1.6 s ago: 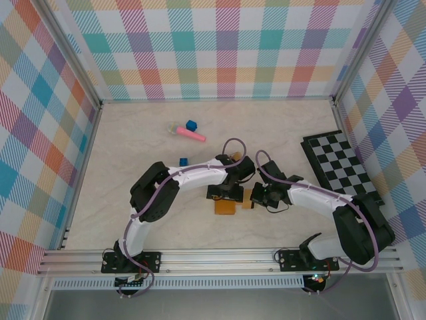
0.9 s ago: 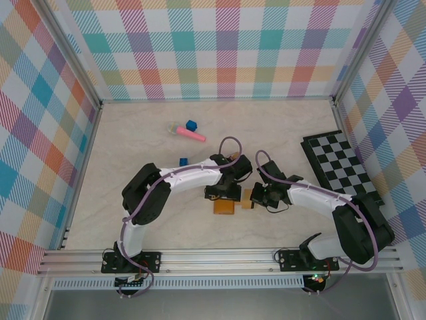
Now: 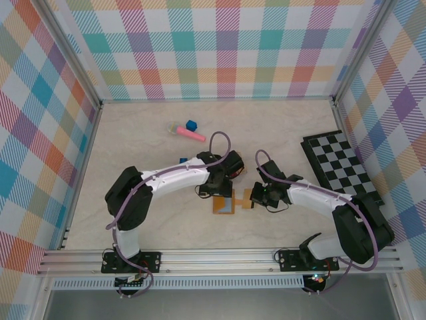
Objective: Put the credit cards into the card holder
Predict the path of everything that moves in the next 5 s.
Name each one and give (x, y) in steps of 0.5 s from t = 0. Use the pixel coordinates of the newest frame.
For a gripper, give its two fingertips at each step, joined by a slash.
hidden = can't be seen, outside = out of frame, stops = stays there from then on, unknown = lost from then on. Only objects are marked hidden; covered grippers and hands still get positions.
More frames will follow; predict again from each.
orange card holder: (224, 202) (226, 202) (229, 202) (232, 202) stops
gold card with black stripe: (248, 199) (252, 196) (255, 193) (257, 192) (255, 193) (253, 194) (252, 195) (249, 195) (244, 194) (240, 194) (240, 194)
robot's left gripper: (208, 192)/(224, 193) (206, 196)/(206, 196) (214, 202)/(214, 202) (216, 200)/(216, 200) (220, 198)/(220, 198) (220, 199)/(220, 199) (220, 199)/(220, 199) (220, 200)/(220, 200) (220, 200)/(220, 200) (218, 199)/(221, 199) (219, 196)/(219, 196)
robot's right gripper: (255, 199)/(255, 199) (255, 199)/(256, 199) (261, 194)/(262, 194) (258, 189)/(259, 189) (252, 189)/(253, 190) (253, 194)/(253, 194) (253, 194)/(254, 194) (250, 195)/(250, 195) (244, 192)/(244, 193) (237, 194)/(238, 194) (237, 194)/(238, 195)

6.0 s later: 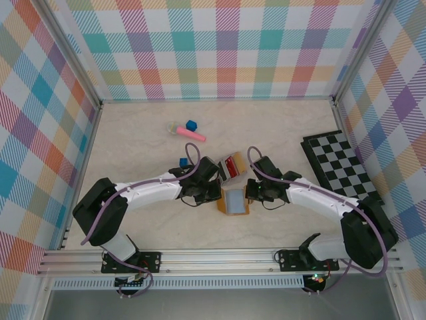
gold card with black stripe: (248, 193) (240, 195) (235, 194) (233, 194) (245, 191) (250, 192) (245, 194) (241, 193) (233, 196) stops
robot's left gripper: (218, 197)/(218, 197) (218, 197)/(218, 197) (214, 202)/(214, 202) (216, 202)/(216, 202) (219, 200)/(219, 200) (220, 200)/(220, 200) (220, 200)/(220, 200) (220, 200)/(220, 200) (215, 201)/(219, 200) (196, 205)/(211, 201) (205, 201)/(219, 197)
robot's right gripper: (248, 193)/(249, 193) (242, 195)/(243, 195) (234, 193)/(234, 193) (234, 192)/(234, 192) (245, 188)/(246, 188) (250, 191)/(251, 191) (245, 192)/(246, 192) (239, 191)/(240, 191) (235, 196)/(236, 197) stops

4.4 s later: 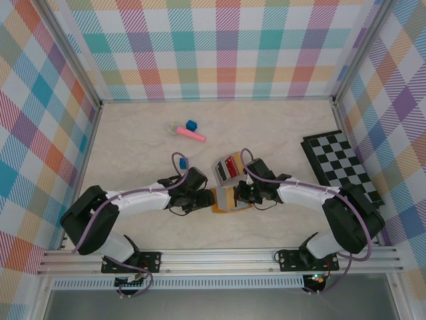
robot's left gripper: (198, 206)/(211, 202) (204, 201)/(219, 196) (208, 201)/(212, 200) (208, 201)/(212, 200) (209, 201)/(211, 201) (209, 201)/(212, 201) (208, 201)/(213, 200) (201, 200)/(215, 196) (206, 201)/(210, 200) stops

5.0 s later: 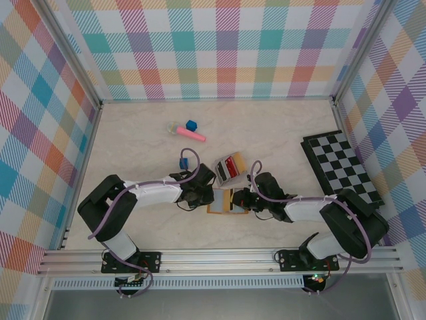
gold card with black stripe: (229, 200) (229, 200) (225, 200) (220, 200) stops
robot's left gripper: (208, 201)/(209, 201) (209, 201)/(209, 201) (209, 201)/(209, 201) (209, 201)/(209, 201) (209, 201)/(209, 201) (209, 201)/(209, 201) (209, 201)/(209, 201) (202, 199)/(207, 198) (190, 192)/(196, 188) (184, 192)/(191, 187) (184, 192)/(191, 188)
robot's right gripper: (231, 200)/(231, 200) (231, 200)/(232, 200) (229, 199)/(229, 199) (223, 199)/(226, 201) (226, 202)/(227, 203) (226, 202)/(229, 203) (237, 201)/(243, 202) (229, 174)/(242, 173) (219, 169)/(229, 166) (220, 171)/(229, 167) (226, 167)/(231, 165)

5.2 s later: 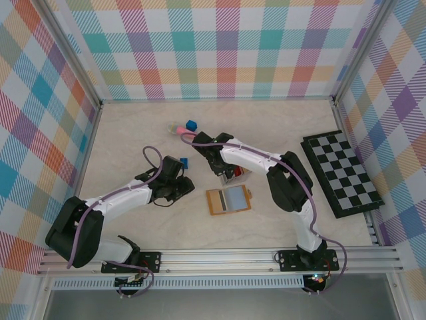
black credit card: (226, 171) (230, 170) (239, 162) (232, 162) (230, 161) (225, 180) (224, 194) (225, 197) stops
robot's left gripper: (184, 192)/(191, 188) (184, 192)/(190, 188) (199, 181)/(207, 173) (221, 166)/(226, 157) (225, 160)/(226, 159) (220, 175)/(220, 175) (221, 192)/(221, 192) (219, 195)/(219, 195) (221, 195)/(221, 195) stops
robot's right gripper: (228, 167)/(230, 165) (228, 164)/(229, 163) (240, 158)/(240, 158) (237, 160)/(238, 160) (235, 158)/(235, 158) (237, 178)/(240, 179) (239, 195)/(242, 196) (245, 196)/(248, 197) stops

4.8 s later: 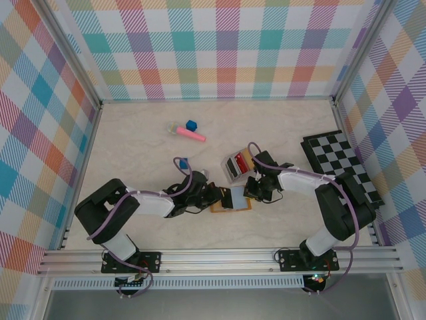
black credit card: (226, 198) (230, 197) (232, 197) stops
robot's left gripper: (222, 195)/(222, 195) (226, 195)/(226, 195) (230, 195)/(232, 194) (227, 198)/(227, 197) (230, 197)/(232, 197) (219, 199)/(224, 198) (212, 186)/(220, 183) (218, 170)/(227, 164) (222, 171)/(227, 168) stops
robot's right gripper: (246, 196)/(248, 197) (246, 196)/(248, 197) (245, 196)/(248, 198) (245, 196)/(248, 198) (245, 196)/(248, 198) (246, 196)/(249, 197) (248, 175)/(255, 177) (244, 162)/(250, 162) (241, 162)/(248, 161) (239, 165)/(244, 165) (232, 165)/(240, 165)

